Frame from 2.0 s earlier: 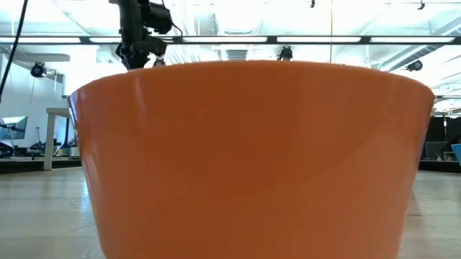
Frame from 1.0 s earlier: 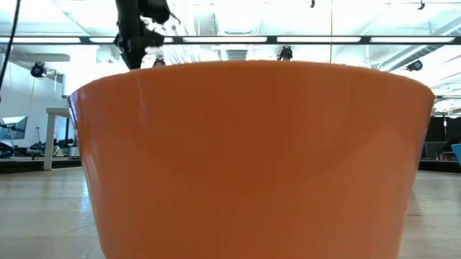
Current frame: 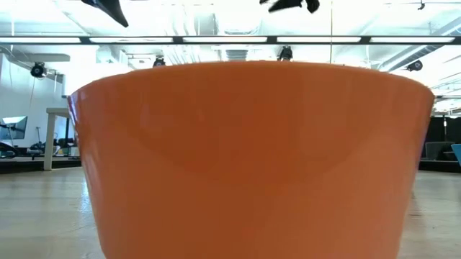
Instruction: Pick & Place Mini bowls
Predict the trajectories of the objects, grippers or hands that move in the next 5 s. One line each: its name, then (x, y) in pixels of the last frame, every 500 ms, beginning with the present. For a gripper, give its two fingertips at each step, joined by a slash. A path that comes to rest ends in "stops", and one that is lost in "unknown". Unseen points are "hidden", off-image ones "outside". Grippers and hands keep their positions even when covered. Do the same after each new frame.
robot's left gripper: (127, 25)/(127, 25) (130, 27)/(130, 27) (133, 25)/(133, 25) (133, 25)/(133, 25) (134, 24)/(134, 24) (135, 23)/(135, 23) (135, 23)/(135, 23) (135, 23)/(135, 23) (135, 23)/(135, 23) (135, 23)/(136, 22) (150, 32)/(152, 28)
robot's right gripper: (260, 16)/(267, 23) (281, 51)/(290, 57) (306, 105)/(319, 106) (325, 138)/(338, 136) (322, 149)/(336, 148) (317, 163)/(331, 164) (319, 168)/(332, 169) (319, 169)/(319, 169) (303, 157)/(303, 157) (280, 116)/(280, 116) (264, 88)/(264, 88)

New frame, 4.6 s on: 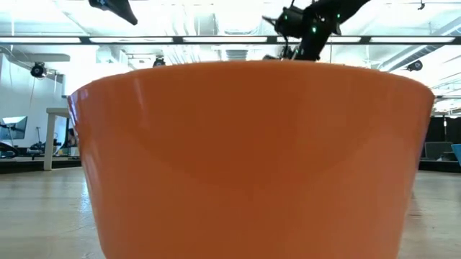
red mini bowl: hidden hidden (233, 47) (233, 44) (234, 45) (233, 45) (232, 46) (230, 47) (226, 47) (224, 46) hidden
robot's left gripper: (136, 23)/(136, 22) (159, 31)/(160, 28) (197, 29)/(200, 25) (209, 31)/(213, 26) (211, 28)/(215, 23) (215, 38)/(220, 34) (215, 42)/(220, 39) (215, 44)/(216, 44) (216, 44)/(216, 44) (204, 47)/(205, 47) (190, 63)/(190, 63)
robot's right gripper: (277, 110)/(277, 110) (262, 83)/(262, 83) (245, 57)/(245, 57) (245, 56)/(245, 56) (247, 56)/(247, 56) (247, 55)/(247, 55) (246, 54)/(246, 54) (246, 54)/(246, 54) (242, 51)/(247, 53) (248, 28)/(255, 35) (260, 14)/(265, 22)

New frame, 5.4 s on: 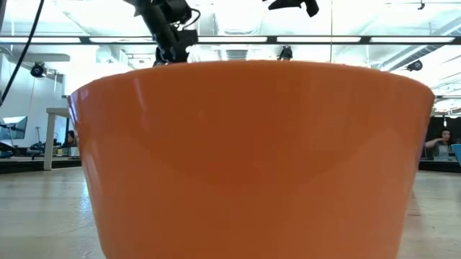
robot's left gripper: (187, 80)/(187, 80) (185, 90)/(185, 90) (184, 95)/(184, 95) (180, 95)/(180, 95) (180, 95)/(180, 95) (180, 96)/(180, 96) (179, 95)/(180, 96) (186, 85)/(187, 84) (173, 97)/(174, 97) (166, 97)/(167, 98) (159, 80)/(160, 79)

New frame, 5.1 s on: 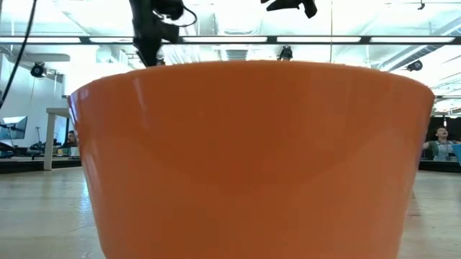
robot's left gripper: (151, 74)/(152, 74) (110, 45)/(109, 41) (13, 33)/(4, 24) outside outside outside outside outside outside outside outside
robot's right gripper: (260, 14)/(265, 20) (260, 13)/(264, 19) (255, 2)/(257, 9) (255, 0)/(257, 8) outside/(257, 8) outside/(255, 1) stops

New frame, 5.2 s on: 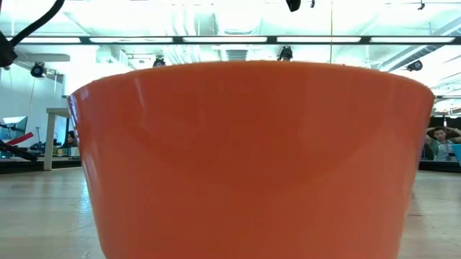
blue mini bowl: hidden hidden hidden hidden hidden (49, 9) (110, 10) (117, 23) (94, 32) (93, 46) (97, 62)
robot's left gripper: outside outside outside outside outside (26, 24)/(26, 24) (104, 23)/(104, 23) (100, 27)/(100, 27) (79, 30)/(79, 30) (88, 51)/(88, 51) (88, 59)/(88, 59)

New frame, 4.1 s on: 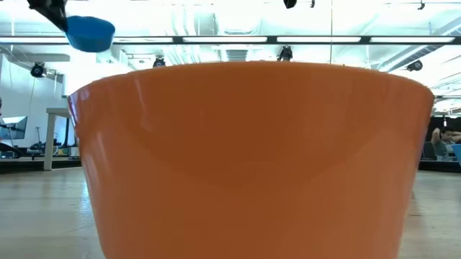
blue mini bowl: (89, 34) (93, 49) (98, 65) (102, 79) (99, 83) (96, 91) hidden hidden hidden hidden hidden
robot's left gripper: (77, 33)/(77, 33) (88, 57)/(88, 57) (87, 60)/(87, 60) (85, 67)/(85, 67) (84, 75)/(84, 75) (82, 75)/(85, 75) (83, 71)/(87, 72) (85, 50)/(89, 51) (84, 27)/(84, 27) (109, 25)/(109, 25) (121, 29)/(121, 29)
robot's right gripper: outside outside outside outside outside outside outside outside outside outside (258, 1)/(258, 1)

